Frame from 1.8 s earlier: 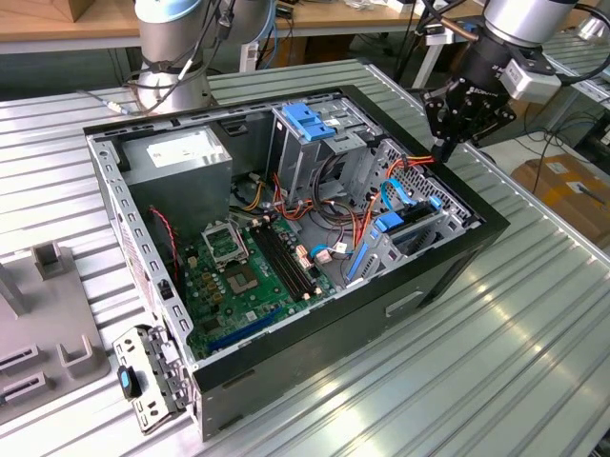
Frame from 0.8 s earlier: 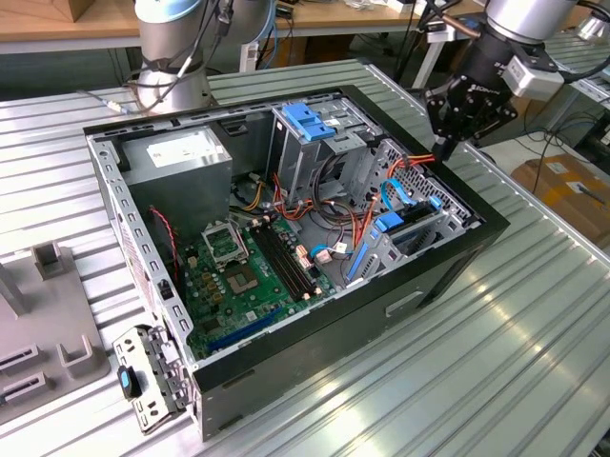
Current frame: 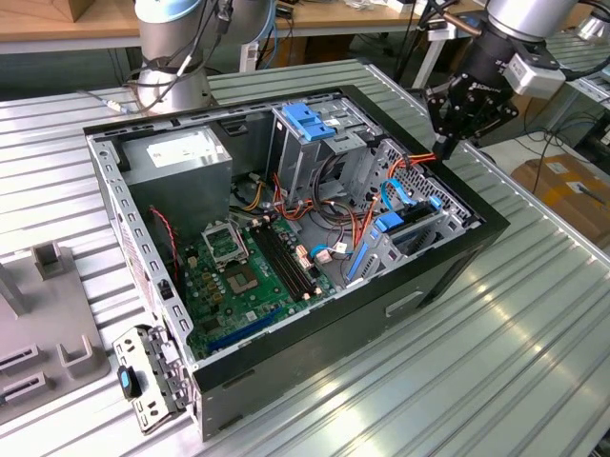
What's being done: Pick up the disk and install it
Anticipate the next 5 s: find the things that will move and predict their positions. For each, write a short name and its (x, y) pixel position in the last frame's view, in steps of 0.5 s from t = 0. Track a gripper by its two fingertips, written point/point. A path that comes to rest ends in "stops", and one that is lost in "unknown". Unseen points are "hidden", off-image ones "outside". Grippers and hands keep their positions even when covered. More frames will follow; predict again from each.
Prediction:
black SATA power connector with coloured wires: (441, 156) (437, 158) (432, 160) (431, 161) (431, 161) (431, 161) (430, 161) (430, 161) (428, 163) stops
gripper: (439, 151)/(443, 152) (434, 153)/(438, 153) (429, 155)/(433, 155) (429, 155)/(433, 156) (429, 155)/(434, 156) (430, 156)/(434, 157) (430, 156)/(434, 158) (430, 156)/(435, 158) (427, 157)/(431, 159) stops

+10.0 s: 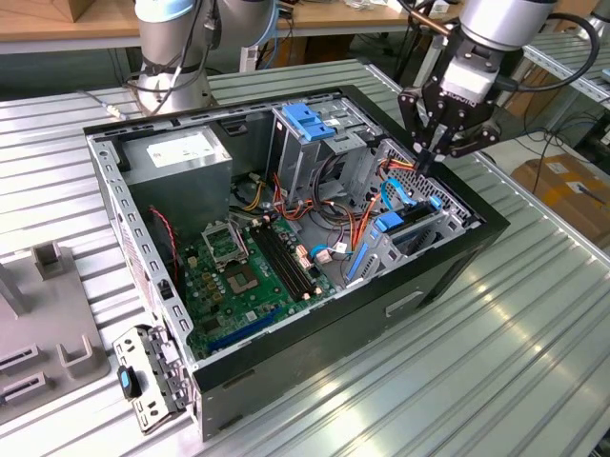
black SATA power connector with coloured wires: (420, 169) (420, 170) (419, 171) (419, 171) (419, 172) (419, 173) (420, 176) (422, 180) (423, 184) stops
gripper: (420, 165)/(425, 167) (420, 166)/(425, 168) (420, 166)/(424, 169) (420, 167)/(424, 169) (420, 167)/(424, 169) (420, 167)/(424, 169) (423, 172)/(427, 175) (426, 179)/(431, 181) stops

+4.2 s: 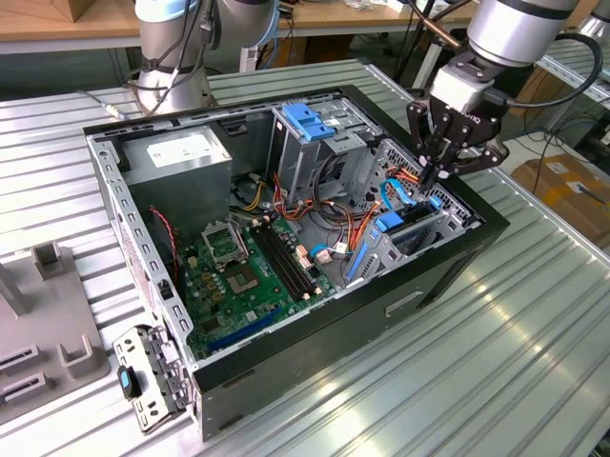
black SATA power connector with coloured wires: (424, 186) (424, 186) (424, 187) (423, 187) (422, 191) (420, 197) (420, 198) stops
gripper: (426, 180)/(430, 183) (426, 181)/(430, 184) (426, 181)/(430, 184) (426, 181)/(430, 184) (426, 186)/(430, 189) (425, 189)/(428, 192) (424, 190)/(428, 193) stops

